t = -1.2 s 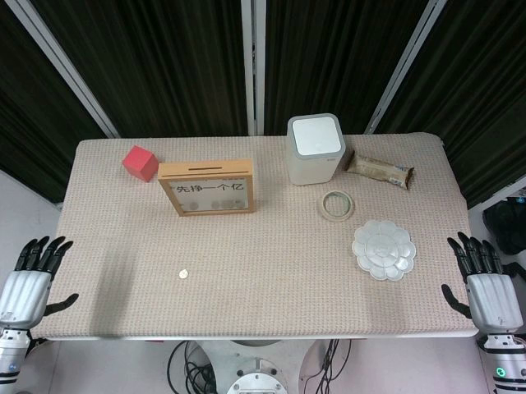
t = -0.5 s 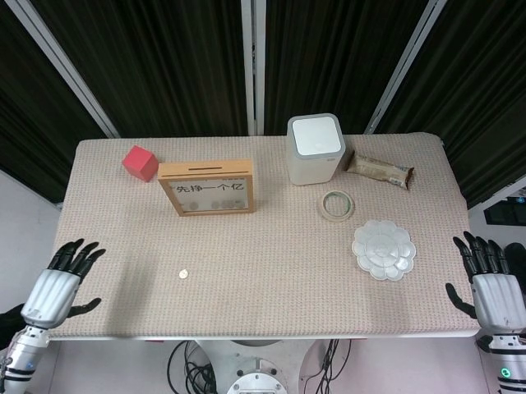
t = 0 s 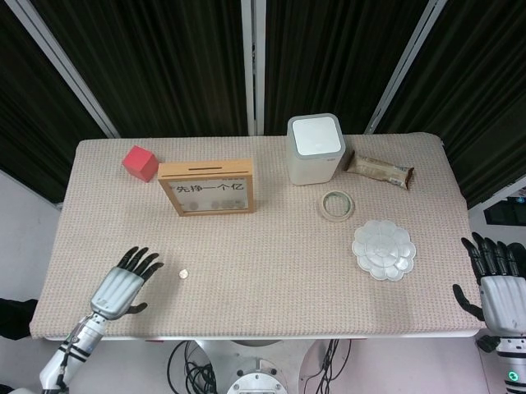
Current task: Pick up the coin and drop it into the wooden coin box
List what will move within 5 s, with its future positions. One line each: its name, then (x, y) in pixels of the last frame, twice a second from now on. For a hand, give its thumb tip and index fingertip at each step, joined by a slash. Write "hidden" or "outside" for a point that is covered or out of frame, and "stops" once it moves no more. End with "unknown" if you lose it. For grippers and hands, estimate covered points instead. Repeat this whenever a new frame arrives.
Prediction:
small silver coin: (183, 274) (183, 274) (183, 274) (183, 274) (183, 274) (183, 274) (183, 274) (183, 273) (183, 273) (173, 257) (147, 217)
left robot hand: (146, 305)/(163, 264) (168, 296)/(178, 267) (177, 290)/(184, 270) (181, 285)/(185, 273) (180, 282)/(184, 272) (182, 280)/(185, 272) (183, 278)/(184, 272) (183, 276)/(183, 271) (183, 274)/(183, 270) (172, 259)/(172, 255) (145, 220)/(145, 216)
right robot hand: (455, 286)/(463, 239) (460, 286)/(469, 239) (461, 284)/(469, 238) (463, 285)/(470, 239) (463, 285)/(471, 239) (463, 285)/(471, 239) (465, 285)/(473, 240) (466, 286)/(476, 240) (467, 285)/(476, 240) (466, 285)/(474, 239) (460, 284)/(468, 238)

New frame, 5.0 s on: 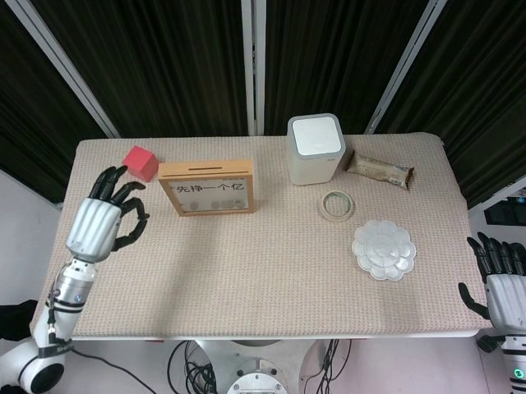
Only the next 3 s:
small silver coin: (147, 217) (185, 176) (200, 163) (203, 168) hidden hidden hidden
left robot hand: (145, 220)/(145, 216) (184, 178)/(183, 173) (200, 165)/(198, 161) (204, 169)/(203, 163) (203, 167)/(210, 148) (193, 178)/(201, 141) (80, 268)/(81, 222)
right robot hand: (460, 284)/(468, 238) (460, 283)/(467, 237) (462, 280)/(468, 235) (467, 279)/(474, 235) (467, 278)/(475, 234) (469, 277)/(478, 233) (462, 281)/(469, 235)

